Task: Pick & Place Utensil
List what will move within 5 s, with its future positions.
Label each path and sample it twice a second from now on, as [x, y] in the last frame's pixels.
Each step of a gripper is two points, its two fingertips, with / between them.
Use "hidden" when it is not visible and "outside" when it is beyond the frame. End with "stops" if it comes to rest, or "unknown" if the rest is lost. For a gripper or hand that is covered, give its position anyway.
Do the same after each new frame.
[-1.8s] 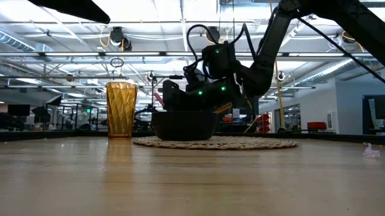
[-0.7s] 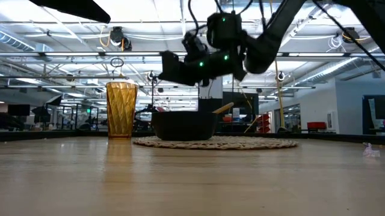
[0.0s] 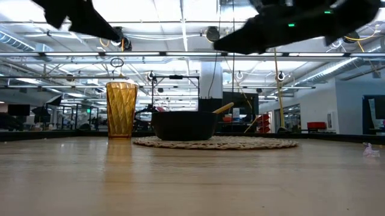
amber plastic cup: [121, 109] [121, 109] [121, 109] [120, 109] [117, 109] [114, 107] [110, 93] [119, 75] [134, 52] [150, 29] [183, 45]
robot's left gripper: [118, 33]/[119, 37] [122, 63]/[123, 68] [128, 77]/[127, 79] [122, 93]/[121, 95] [119, 95]/[119, 96] [115, 95]/[115, 95] [109, 78]/[109, 78] [112, 56]/[111, 56] [110, 36]/[109, 35] outside [156, 1]/[154, 0]
robot's right gripper: [213, 45]/[213, 47] [291, 41]/[279, 46] [303, 38]/[288, 45] [302, 38]/[288, 45] [302, 38]/[288, 45] [297, 45]/[284, 51] [296, 44]/[284, 50] [296, 44]/[283, 50] [296, 44]/[284, 50] [295, 36]/[283, 42] outside/[284, 6]

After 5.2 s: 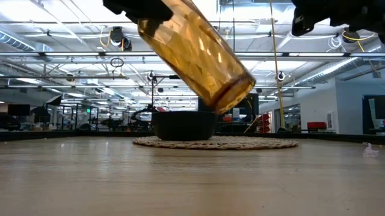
amber plastic cup: [196, 51] [212, 74] [212, 82] [216, 80] [225, 79] [234, 79] stops
robot's left gripper: [168, 13]/[167, 13] [191, 32]/[190, 31] [192, 41]/[189, 39] [196, 37]/[188, 32] [205, 37]/[194, 29] [218, 27]/[208, 20] [222, 11]/[209, 0] outside outside [122, 10]/[115, 1] [123, 8]/outside
robot's right gripper: outside outside outside outside outside/[294, 2] outside/[295, 5] outside/[295, 7] outside outside outside outside/[245, 10]

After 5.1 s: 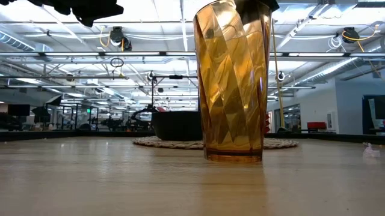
amber plastic cup: [233, 79] [233, 80] [239, 83] [230, 75] [246, 62] [256, 75] [259, 95] [247, 107] [243, 95] [244, 106] [244, 106]
robot's left gripper: [123, 8]/outside [122, 9]/[116, 1] [122, 10]/[115, 1] [122, 10]/[115, 1] [122, 11]/[115, 2] [122, 10]/[115, 2] [122, 10]/[115, 2] [122, 10]/[115, 2] [126, 14]/[120, 6] stops
robot's right gripper: outside/[243, 13] [259, 21]/[244, 32] [255, 40]/[250, 43] [256, 38]/[256, 39] [262, 37]/[262, 37] [271, 55]/[270, 55] [261, 76]/[261, 76] [249, 91]/[249, 91] [246, 77]/[246, 77] [247, 90]/[247, 91] [245, 87]/[245, 87]

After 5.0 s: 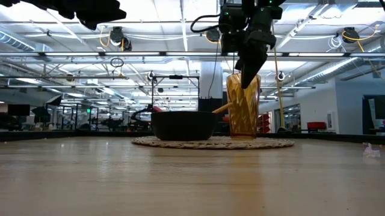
robot's left gripper: [126, 13]/[119, 5] [125, 13]/[119, 4] [125, 13]/[119, 5] [125, 13]/[119, 5] [125, 14]/[118, 6] [125, 15]/[118, 6] [125, 15]/[118, 7] [125, 16]/[118, 8] [125, 17]/[118, 8] [125, 17]/[118, 8] [131, 29]/[125, 22]
robot's right gripper: [245, 87]/[245, 87] [245, 87]/[245, 87] [247, 87]/[247, 88] [247, 87]/[246, 88] [248, 87]/[246, 89] [249, 70]/[247, 73] [259, 25]/[257, 30] [301, 39]/[295, 46] [362, 109]/[349, 111] [371, 125]/[351, 126] [376, 145]/[355, 143]

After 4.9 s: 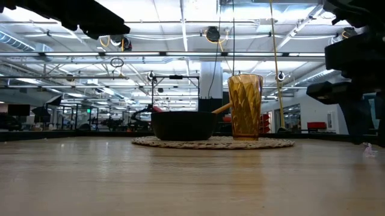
pink wrapped straw: [371, 151] [371, 151] [372, 151] [366, 146] [339, 116] [296, 67] [266, 37] [255, 38] [245, 43] [239, 65] [247, 74]
robot's right gripper: [377, 145]/[356, 143] [378, 156]/[356, 153] [373, 157]/[361, 155] [365, 155]/[364, 155] [310, 101]/[309, 101] [261, 10]/[260, 10] outside outside outside [231, 12]/[231, 12] [240, 31]/[240, 31]

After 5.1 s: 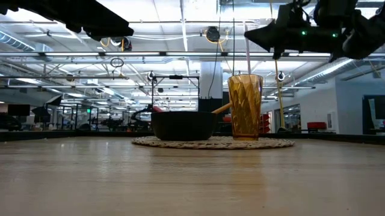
pink wrapped straw: [249, 76] [250, 79] [251, 83] [254, 83] [257, 84] [260, 85] stops
robot's left gripper: [133, 31]/[128, 24] [135, 24]/[130, 17] [135, 24]/[130, 17] [135, 25]/[130, 18] [135, 25]/[130, 18] [135, 24]/[130, 17] [139, 3]/outside [150, 3]/outside [136, 22]/[135, 15] [118, 44]/[115, 37] [116, 50]/[113, 44]
robot's right gripper: [244, 33]/[244, 33] [247, 44]/[248, 44] [247, 43]/[248, 45] [250, 33]/[250, 36] [256, 16]/[257, 22] outside outside [279, 0]/[266, 12] [291, 17]/[278, 27] [296, 50]/[284, 58] [305, 53]/[292, 61]

